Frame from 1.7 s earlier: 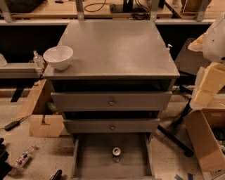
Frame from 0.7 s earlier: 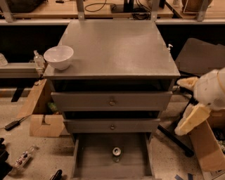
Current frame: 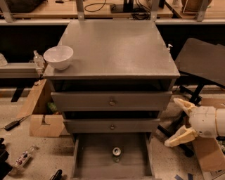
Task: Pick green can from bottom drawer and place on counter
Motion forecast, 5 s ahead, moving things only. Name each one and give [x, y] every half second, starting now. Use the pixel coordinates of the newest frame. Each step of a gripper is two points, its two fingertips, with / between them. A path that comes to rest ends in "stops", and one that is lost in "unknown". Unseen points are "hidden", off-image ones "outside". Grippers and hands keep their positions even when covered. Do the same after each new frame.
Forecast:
green can: [116, 155] [116, 155] [116, 155] [116, 155] [116, 155] [116, 155] [116, 155] [116, 155] [116, 155] [120, 154] [123, 153]
white gripper with yellow fingers: [174, 99]/[166, 144] [173, 101]/[166, 147] [166, 111]/[159, 153] [155, 125]/[148, 162] [144, 134]/[137, 167] [141, 134]/[134, 167] [134, 135]/[127, 165] [125, 136]/[119, 164] [121, 137]/[116, 165] [121, 140]/[118, 162] [121, 143]/[120, 159]

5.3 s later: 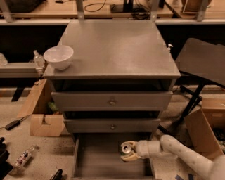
green can: [126, 152] [142, 138] [159, 124] [163, 104] [163, 96] [160, 80] [158, 65] [149, 49] [145, 38] [144, 32] [143, 37]
white gripper with yellow fingers: [122, 144]/[122, 157] [138, 128]/[138, 142] [154, 111]/[154, 126] [158, 91]/[157, 105] [159, 82]/[156, 96] [158, 67]/[155, 79] [157, 53]/[153, 63] [147, 38]/[143, 46] [143, 27]/[139, 35] [142, 23]/[137, 30] [141, 27]/[136, 34]

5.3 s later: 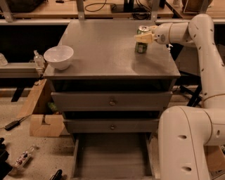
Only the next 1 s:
white gripper with yellow fingers: [140, 30]/[135, 38] [141, 28]/[134, 40] [141, 26]/[132, 43]

